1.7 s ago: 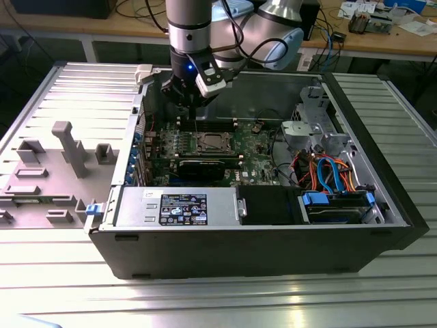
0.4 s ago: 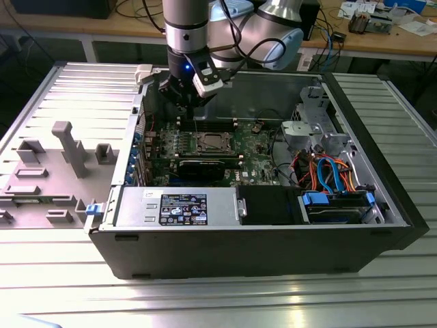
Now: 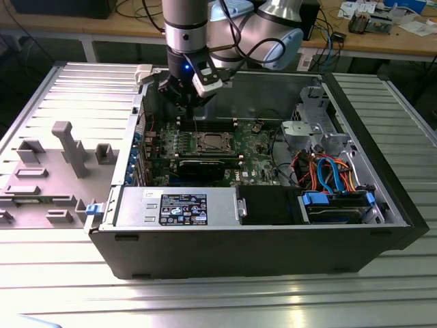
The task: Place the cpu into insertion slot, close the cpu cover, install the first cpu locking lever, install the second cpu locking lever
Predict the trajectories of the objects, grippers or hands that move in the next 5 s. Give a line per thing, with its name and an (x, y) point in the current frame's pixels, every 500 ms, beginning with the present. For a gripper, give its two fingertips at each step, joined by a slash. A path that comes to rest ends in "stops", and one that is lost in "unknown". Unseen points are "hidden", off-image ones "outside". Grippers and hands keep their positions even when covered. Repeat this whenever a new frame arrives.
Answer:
metal CPU locking lever: (195, 122) (195, 122) (195, 122) (195, 122) (199, 123) (203, 124) (207, 125) stops
gripper: (190, 118)/(190, 118) (189, 118)/(189, 118) (190, 117)/(190, 117) (192, 116)/(192, 116) (197, 117)/(196, 117) (198, 117)/(198, 117) (198, 117)/(198, 117) (198, 117)/(198, 117) stops

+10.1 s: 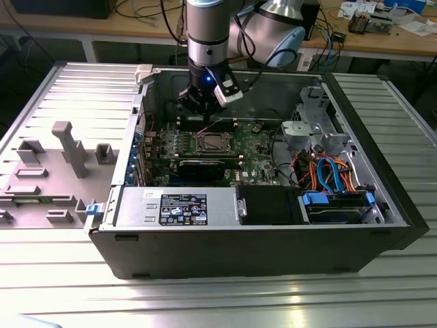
gripper: (206, 124)/(206, 124) (207, 124)/(206, 124) (207, 125)/(207, 125) (208, 124)/(208, 124) (209, 124)/(209, 124) (211, 124)/(211, 124) (213, 124)/(213, 124) (215, 124)/(215, 124) stops

